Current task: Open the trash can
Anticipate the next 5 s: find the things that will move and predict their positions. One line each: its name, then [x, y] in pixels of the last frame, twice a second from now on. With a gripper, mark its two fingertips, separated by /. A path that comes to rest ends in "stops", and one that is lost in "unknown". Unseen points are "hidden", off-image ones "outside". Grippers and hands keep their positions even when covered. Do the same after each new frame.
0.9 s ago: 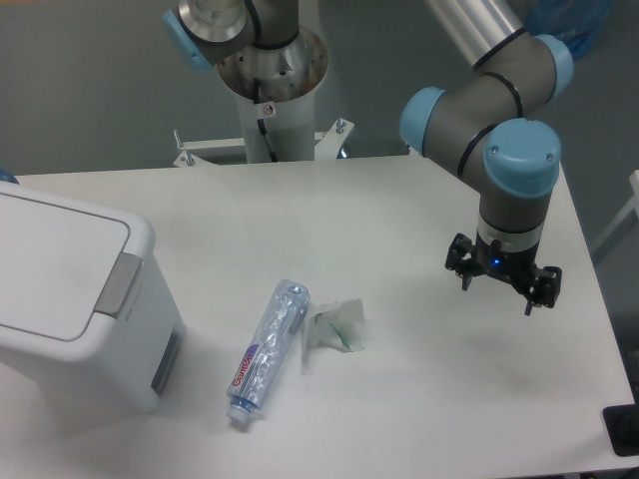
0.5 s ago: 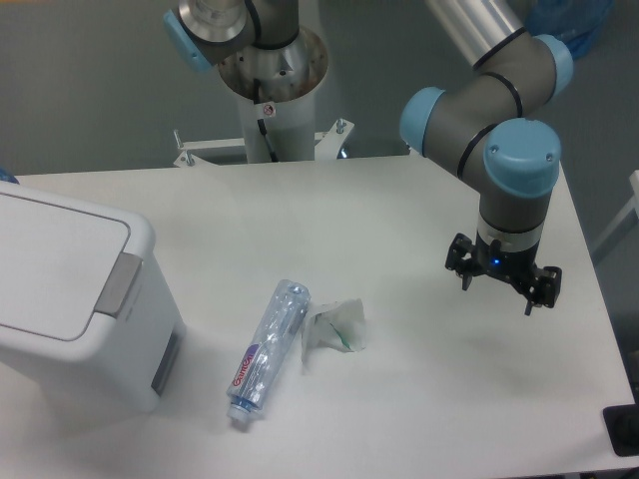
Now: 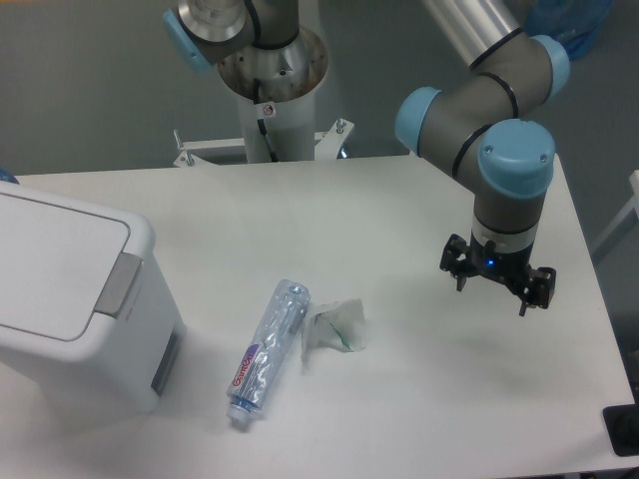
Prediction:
gripper: [525, 310]/[466, 287] [492, 319]/[430, 306] [435, 334]/[370, 321] [363, 315]/[290, 294] [234, 324]/[161, 291] [206, 326]/[135, 290] [190, 320]/[122, 284] [190, 322]/[123, 286] [191, 323]/[124, 287] [194, 321]/[126, 284] [327, 324]/[257, 301]

